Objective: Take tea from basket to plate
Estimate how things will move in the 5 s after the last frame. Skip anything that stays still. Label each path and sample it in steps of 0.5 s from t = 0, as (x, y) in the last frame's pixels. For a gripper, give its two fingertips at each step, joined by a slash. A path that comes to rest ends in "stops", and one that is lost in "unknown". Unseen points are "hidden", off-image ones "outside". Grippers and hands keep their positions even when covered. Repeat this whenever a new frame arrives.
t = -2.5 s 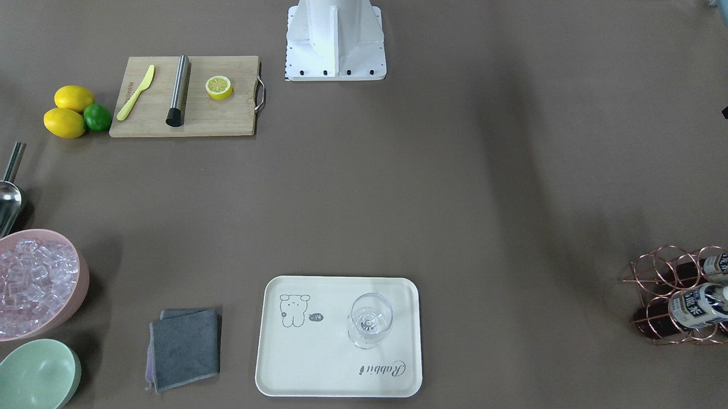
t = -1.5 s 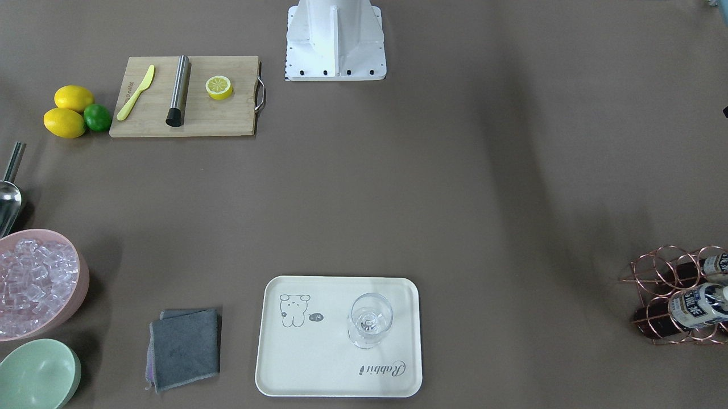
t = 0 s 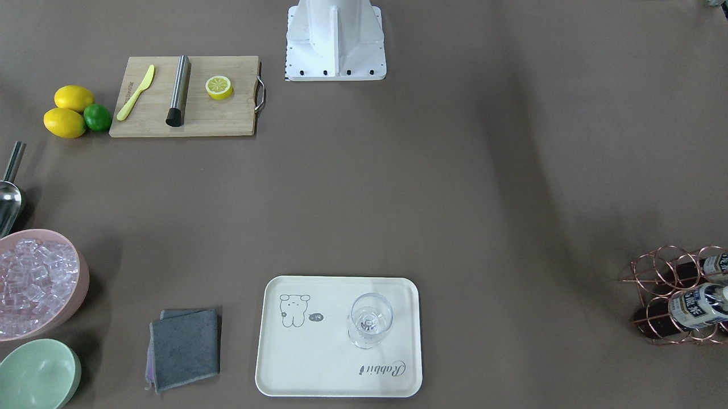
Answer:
copper wire basket: (686, 295) (686, 295) (686, 295) (686, 295) (686, 295) (686, 295) (686, 295) (686, 295) (667, 278) (601, 218) (536, 165)
tea bottle with white cap: (686, 310) (686, 310) (686, 310) (686, 310) (686, 310) (686, 310) (686, 310) (686, 310) (661, 293) (578, 233) (497, 180)
tea bottle with white cap: (708, 269) (708, 269) (708, 269) (708, 269) (708, 269) (708, 269) (708, 269) (708, 269) (687, 252) (618, 194) (549, 141)
robot's left gripper: outside outside outside outside outside outside outside outside outside (719, 131)/outside (559, 69)/(565, 79)
robot's right gripper: outside outside (31, 184)/outside (126, 183)/(91, 221) (196, 165)/(166, 206) (212, 145)/(185, 189) (229, 121)/(208, 163) (231, 119)/(210, 160) (240, 115)/(222, 157) stops

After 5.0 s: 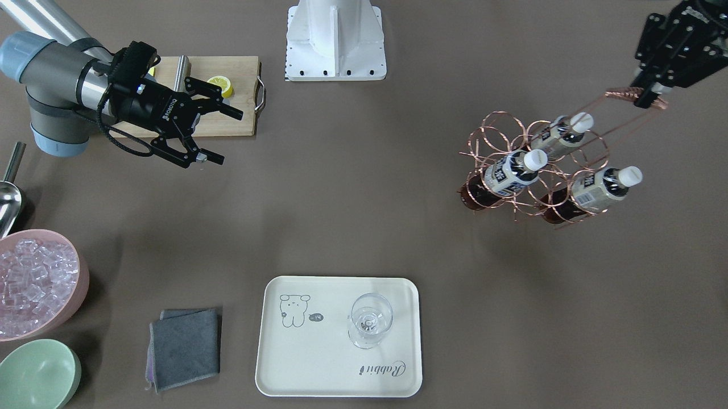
copper wire basket: (541, 165) (486, 165) (430, 165) (387, 165) (386, 165) (382, 166) (374, 169) stops
tea bottle with white cap: (503, 180) (447, 182) (390, 184) (347, 187) (345, 188) (341, 189) (333, 191) stops
tea bottle with white cap: (555, 141) (494, 140) (433, 140) (387, 140) (384, 140) (380, 142) stops
tea bottle with white cap: (588, 194) (531, 186) (475, 179) (432, 173) (431, 173) (428, 176) (420, 183) stops
robot's left gripper: (571, 73)/(578, 83) (473, 65)/(478, 75) (423, 89)/(426, 98) (391, 98)/(393, 107) (381, 101)/(383, 110) (380, 100)/(382, 109) (378, 99)/(381, 108) (379, 100)/(381, 109) (382, 100)/(385, 109) stops
robot's right gripper: (240, 118)/(222, 159) (240, 119)/(221, 160) (237, 119)/(217, 160) (237, 118)/(217, 160) (237, 118)/(218, 159) (258, 121)/(241, 162) (289, 133)/(272, 175) (312, 138)/(295, 181) (335, 145)/(317, 188) (340, 150)/(323, 190) (352, 153)/(340, 183)

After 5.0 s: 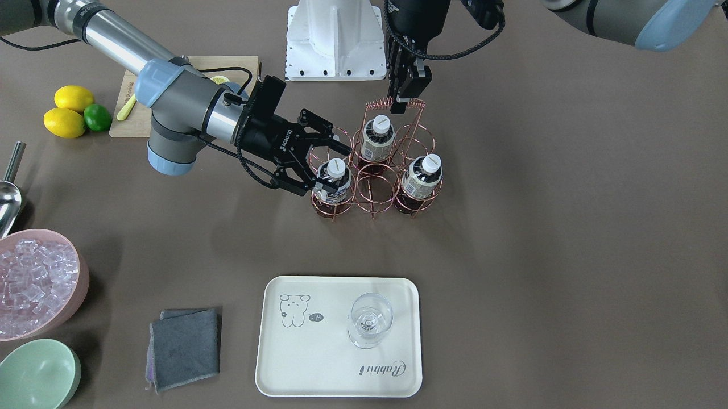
copper wire basket: (375, 169) (376, 170) (376, 170) (377, 170) (375, 170) (374, 177) (401, 179) (438, 179) (486, 194) (561, 244) (619, 282)
tea bottle with white cap: (332, 186) (332, 182) (333, 178) (333, 174) (315, 167) (255, 231) (255, 271) (274, 302) (289, 322) (293, 316) (296, 311)
tea bottle with white cap: (377, 143) (377, 144) (377, 145) (377, 147) (375, 149) (375, 153) (404, 156) (442, 158) (491, 173) (568, 222) (630, 258)
tea bottle with white cap: (420, 183) (420, 183) (420, 184) (421, 184) (421, 185) (421, 191) (449, 197) (485, 201) (535, 221) (618, 276) (678, 315)
robot's left gripper: (387, 101)/(389, 110) (387, 101)/(389, 110) (388, 101)/(391, 110) (389, 102)/(391, 111) (390, 102)/(392, 111) (395, 100)/(398, 109) (410, 99)/(413, 108) (459, 93)/(463, 103) (520, 126)/(522, 137) (648, 200)/(652, 213) outside
robot's right gripper: (351, 152)/(339, 184) (352, 159)/(345, 177) (350, 152)/(344, 168) (346, 135)/(338, 153) (320, 128)/(309, 148) (244, 203)/(225, 225) (209, 320)/(184, 342) (254, 340)/(232, 358) (293, 318)/(274, 333) (300, 309)/(282, 323) (302, 302)/(285, 316)

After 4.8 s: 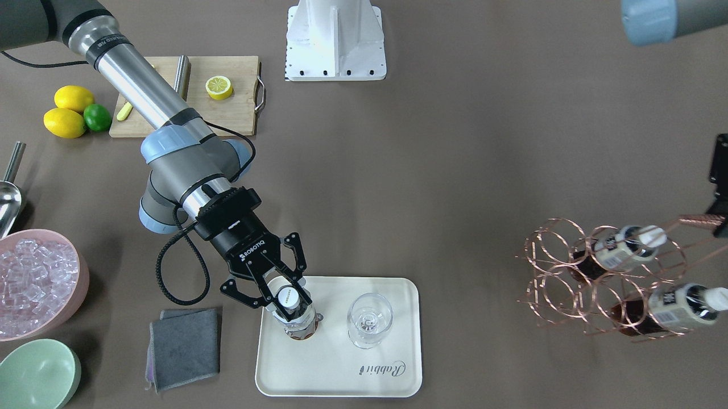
copper wire basket: (607, 276) (637, 293) (667, 309) (675, 310) (677, 306) stops
tea bottle with white cap: (617, 252) (653, 268) (689, 283) (697, 284) (699, 281) stops
tea bottle with white cap: (670, 310) (693, 324) (716, 337) (721, 336) (721, 332) stops
robot's right gripper: (301, 304)/(284, 318) (304, 300)/(287, 314) (305, 295)/(288, 309) (305, 292)/(277, 314) (300, 274)/(252, 313) (248, 290)/(198, 334) (179, 292)/(130, 328) (131, 248)/(92, 265) (60, 197)/(27, 196) (1, 167)/outside outside

